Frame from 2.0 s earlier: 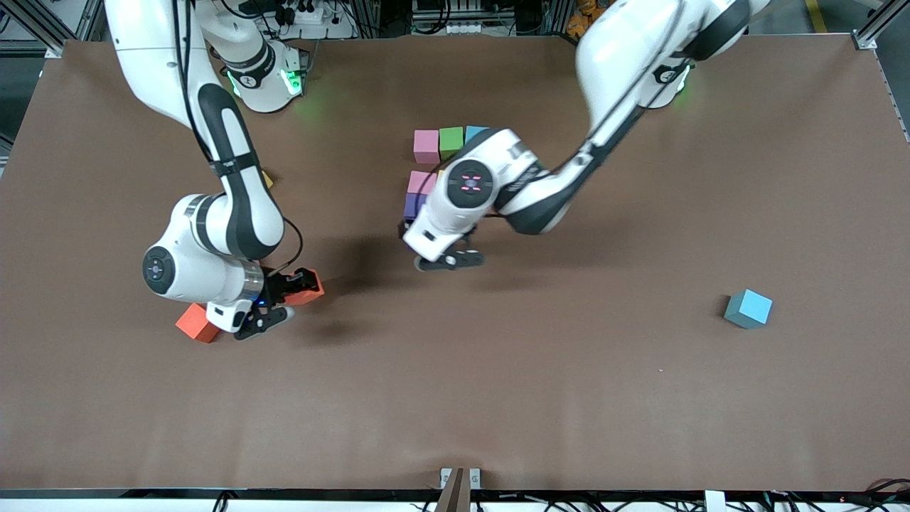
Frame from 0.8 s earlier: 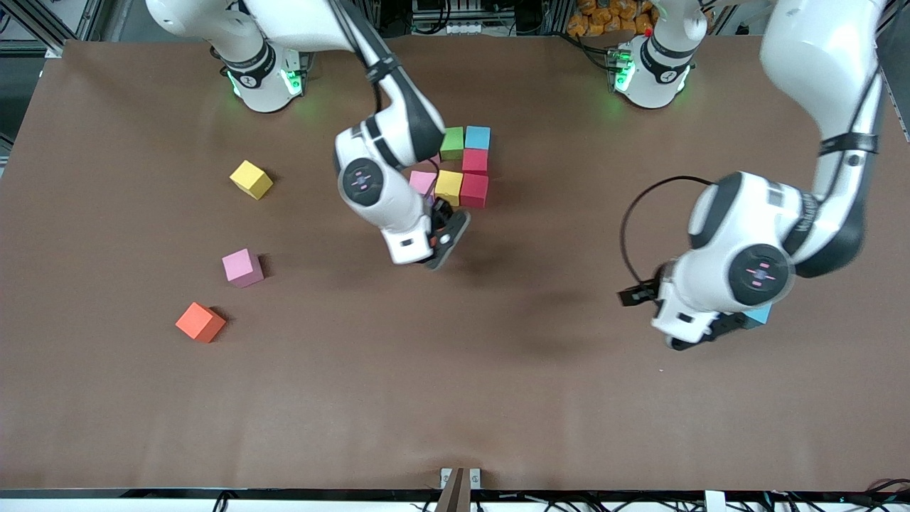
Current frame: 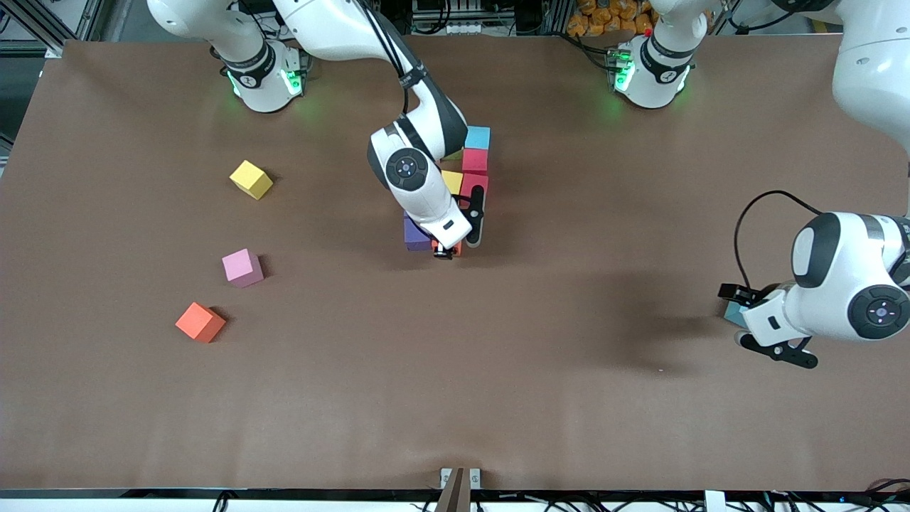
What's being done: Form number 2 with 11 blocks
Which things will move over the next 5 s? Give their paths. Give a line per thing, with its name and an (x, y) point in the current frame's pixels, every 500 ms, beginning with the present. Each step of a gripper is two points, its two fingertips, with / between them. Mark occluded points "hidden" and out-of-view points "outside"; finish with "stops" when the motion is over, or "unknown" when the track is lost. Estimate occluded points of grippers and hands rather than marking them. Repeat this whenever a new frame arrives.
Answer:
light blue block: (745, 309) (744, 309) (744, 309) (744, 309) (741, 309) (733, 308) (718, 302) (701, 289) (665, 274) (629, 258) (585, 252)
robot's left gripper: (726, 296)/(770, 308) (744, 303)/(783, 326) (737, 299)/(772, 321) (733, 298)/(765, 317) (738, 301)/(758, 313) (729, 302)/(749, 313) (710, 300)/(733, 307) (694, 290)/(718, 291) (678, 276)/(704, 272) (628, 266)/(653, 257) (578, 261)/(599, 247)
robot's right gripper: (452, 252)/(455, 229) (449, 252)/(451, 230) (443, 253)/(445, 231) (442, 254)/(444, 232) (442, 252)/(444, 230) (443, 246)/(445, 224) (440, 248)/(444, 215) (440, 247)/(445, 213) (419, 253)/(427, 216) (302, 306)/(321, 267) (225, 306)/(252, 274)

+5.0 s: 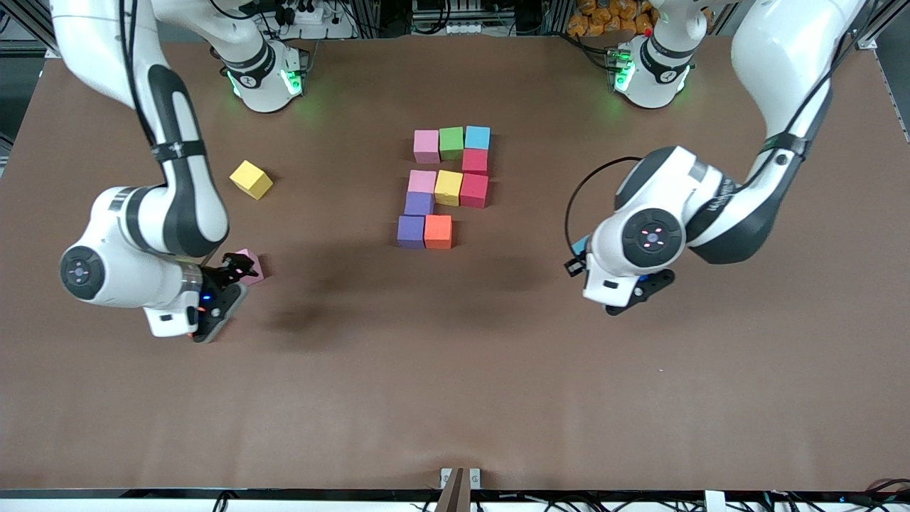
light blue block: (587, 252) (542, 249) (506, 240) (491, 235) (481, 231) (477, 228) (472, 229) (467, 230) stops
pink block: (243, 267) (243, 267) (244, 266) (245, 267) (247, 267) (249, 270) (250, 275) (250, 281) (254, 285) (258, 289) (262, 292)
robot's left gripper: (579, 261)/(601, 248) (536, 257)/(554, 241) (502, 249)/(514, 230) (493, 245)/(498, 224) (478, 243)/(481, 222) (473, 242)/(475, 222) (467, 243)/(469, 223) stops
robot's right gripper: (227, 306)/(253, 274) (209, 291)/(241, 271) (221, 279)/(253, 267) (228, 281)/(261, 269) (228, 273)/(262, 262) (234, 278)/(254, 269) (235, 285)/(254, 274) (235, 284)/(255, 274) (253, 291)/(272, 282) stops

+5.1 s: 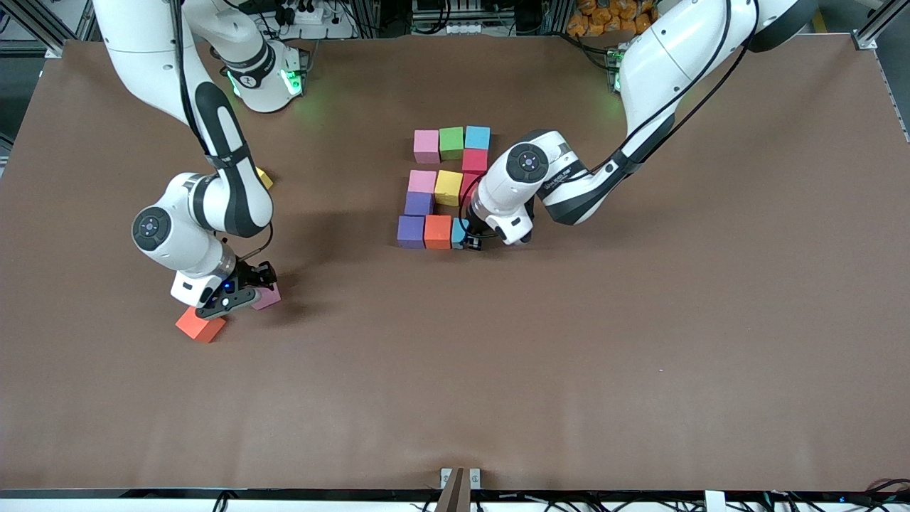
robot's left gripper: (463, 244)/(466, 224) (462, 244)/(464, 224) (462, 251)/(466, 217) (464, 255)/(467, 221) (469, 262)/(472, 226) (470, 270)/(472, 232) (495, 270)/(505, 230) (526, 249)/(553, 215) (560, 242)/(596, 214) (599, 238)/(642, 214) (660, 247)/(710, 223)
robot's right gripper: (250, 295)/(270, 288) (248, 296)/(271, 287) (240, 301)/(275, 288) (178, 290)/(217, 271) (114, 245)/(160, 231) (92, 172)/(148, 164) (90, 167)/(147, 163) (81, 183)/(140, 180) (72, 190)/(130, 189) (67, 194)/(124, 193) (66, 194)/(124, 193)

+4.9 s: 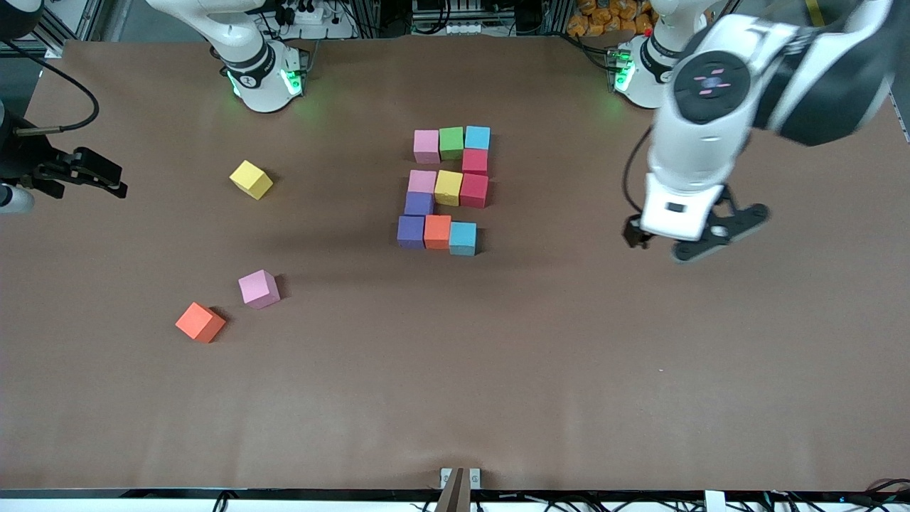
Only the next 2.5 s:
robot's left gripper: (642, 244)/(690, 219) (699, 248)/(753, 229) (710, 247)/(767, 232) (730, 250)/(787, 242) (744, 226)/(804, 217) (743, 192)/(803, 186)

